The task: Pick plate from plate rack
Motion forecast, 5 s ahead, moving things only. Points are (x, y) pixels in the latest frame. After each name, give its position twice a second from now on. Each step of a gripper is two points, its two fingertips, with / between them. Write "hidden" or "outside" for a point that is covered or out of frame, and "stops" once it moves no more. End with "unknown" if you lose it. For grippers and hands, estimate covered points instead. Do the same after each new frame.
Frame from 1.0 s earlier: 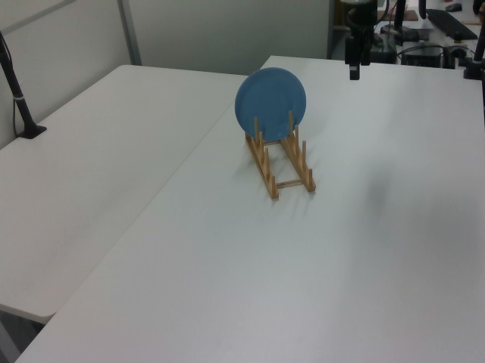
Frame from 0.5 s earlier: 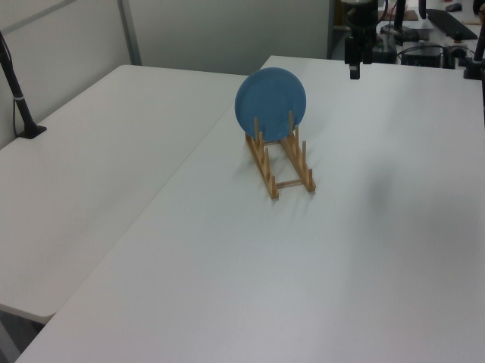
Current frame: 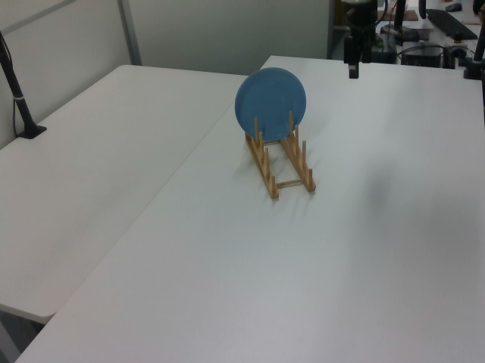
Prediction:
blue plate: (271, 104) (271, 104) (271, 104) (271, 104) (271, 103) (270, 97) (265, 84) (260, 64) (277, 47) (349, 89) (379, 121)
gripper: (365, 63)/(353, 78) (324, 42)/(315, 60) (293, 54)/(288, 72) (282, 63)/(279, 80) (278, 66)/(277, 75) (278, 64)/(278, 66) (275, 46)/(274, 48) (273, 28)/(272, 30) (300, 29)/(298, 30) (370, 71)/(369, 72) (384, 108)/(384, 109)

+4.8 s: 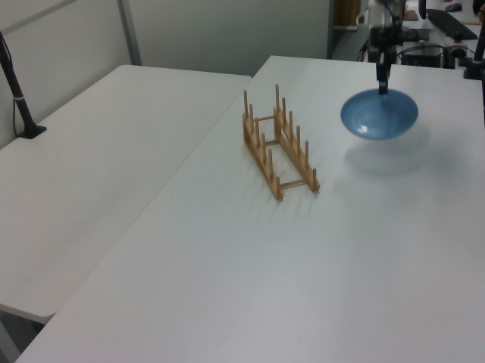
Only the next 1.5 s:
blue plate: (379, 114) (378, 133) (379, 141) (380, 141)
gripper: (384, 96)/(384, 96) (382, 118)/(382, 118) (391, 114)/(390, 120) (384, 84)/(375, 96)

